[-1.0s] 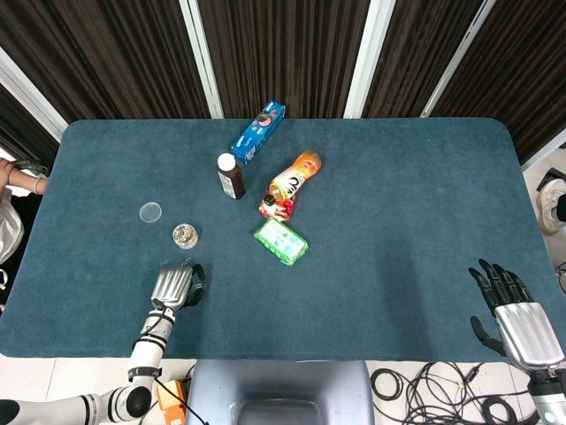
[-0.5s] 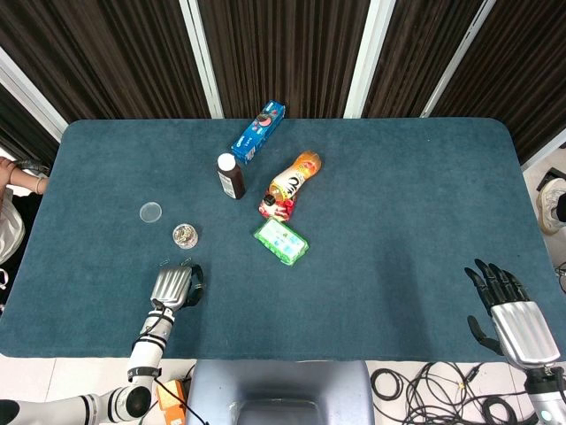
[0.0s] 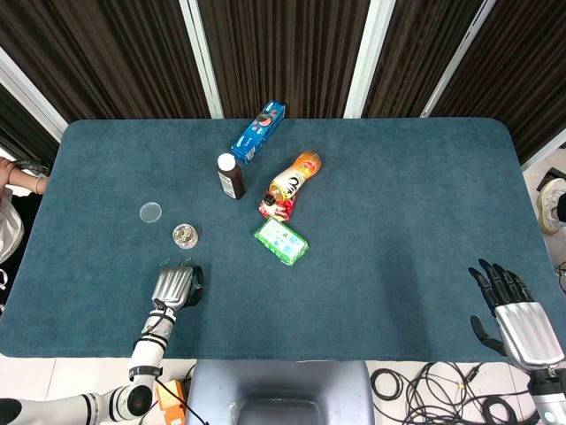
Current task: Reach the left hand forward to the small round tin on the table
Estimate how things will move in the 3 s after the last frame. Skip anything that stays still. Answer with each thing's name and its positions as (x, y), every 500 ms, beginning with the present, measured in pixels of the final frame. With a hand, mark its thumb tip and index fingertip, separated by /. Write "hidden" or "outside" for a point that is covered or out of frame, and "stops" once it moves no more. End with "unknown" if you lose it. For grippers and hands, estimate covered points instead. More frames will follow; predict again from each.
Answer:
left robot hand: (200, 284)/(196, 268) (195, 280)/(193, 265) (183, 263)/(180, 247) (177, 242)/(175, 227) (181, 233)/(178, 219) (187, 237)/(187, 220) (187, 237)/(187, 218)
right robot hand: (473, 318)/(470, 268) (473, 318)/(470, 269) (475, 315)/(473, 267) (479, 314)/(477, 265) stops

